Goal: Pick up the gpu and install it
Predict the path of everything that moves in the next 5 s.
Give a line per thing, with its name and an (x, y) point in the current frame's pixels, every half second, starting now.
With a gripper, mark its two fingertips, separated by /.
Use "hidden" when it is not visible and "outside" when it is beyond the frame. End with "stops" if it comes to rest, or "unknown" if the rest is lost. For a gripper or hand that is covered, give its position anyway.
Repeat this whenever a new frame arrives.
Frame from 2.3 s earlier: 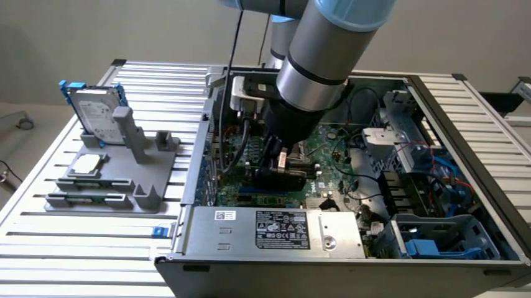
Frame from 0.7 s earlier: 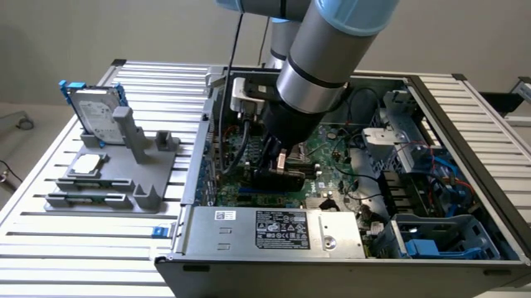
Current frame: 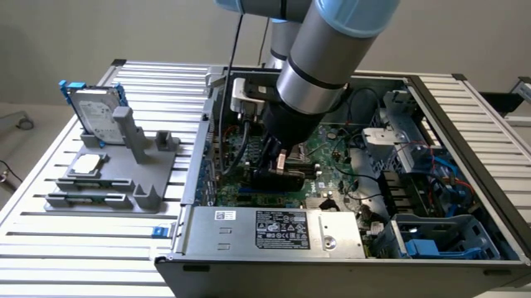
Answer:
gripper: (260, 170)/(260, 178) (259, 170)/(259, 177) (258, 170)/(258, 177) (258, 170)/(258, 178) (257, 170)/(257, 178) (257, 171)/(257, 178) (257, 171)/(257, 178) (257, 171)/(257, 178) (257, 171)/(257, 178) (257, 167)/(257, 181) (257, 160)/(257, 179)

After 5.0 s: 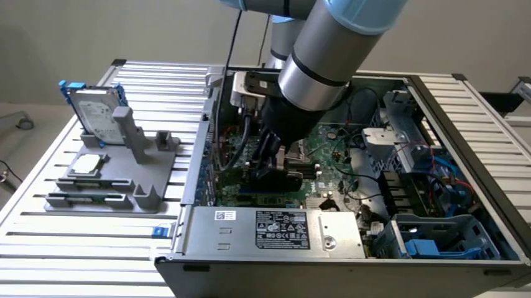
gripper: (257, 160)/(257, 179) (258, 151)/(257, 171) (258, 146)/(258, 159) (260, 149)/(260, 154) (269, 153)/(269, 154) (271, 154)/(271, 155) (268, 154)/(268, 155) stops

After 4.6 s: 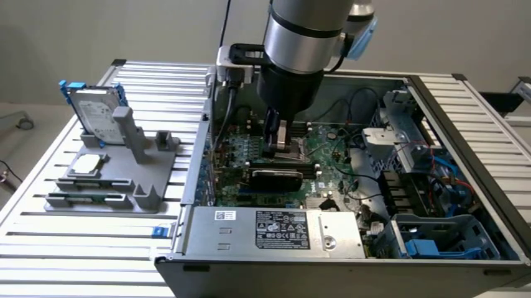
gripper: (267, 154)/(267, 155) (265, 156)/(265, 156) (259, 159)/(259, 160) (259, 162)/(259, 162) (260, 163)/(260, 163) stops

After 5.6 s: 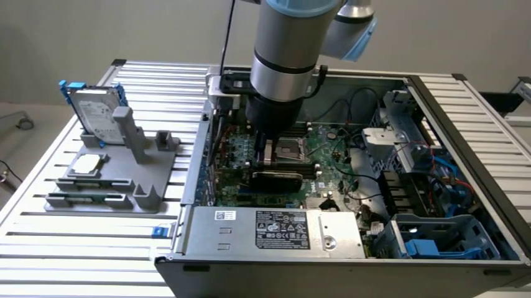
gripper: (258, 167)/(258, 168) (258, 168)/(258, 168) (258, 166)/(258, 166) (256, 161)/(256, 162) (247, 160)/(247, 161) (240, 160)/(240, 160) (235, 160)/(235, 160) (230, 160)/(230, 160) (229, 157)/(229, 158) stops

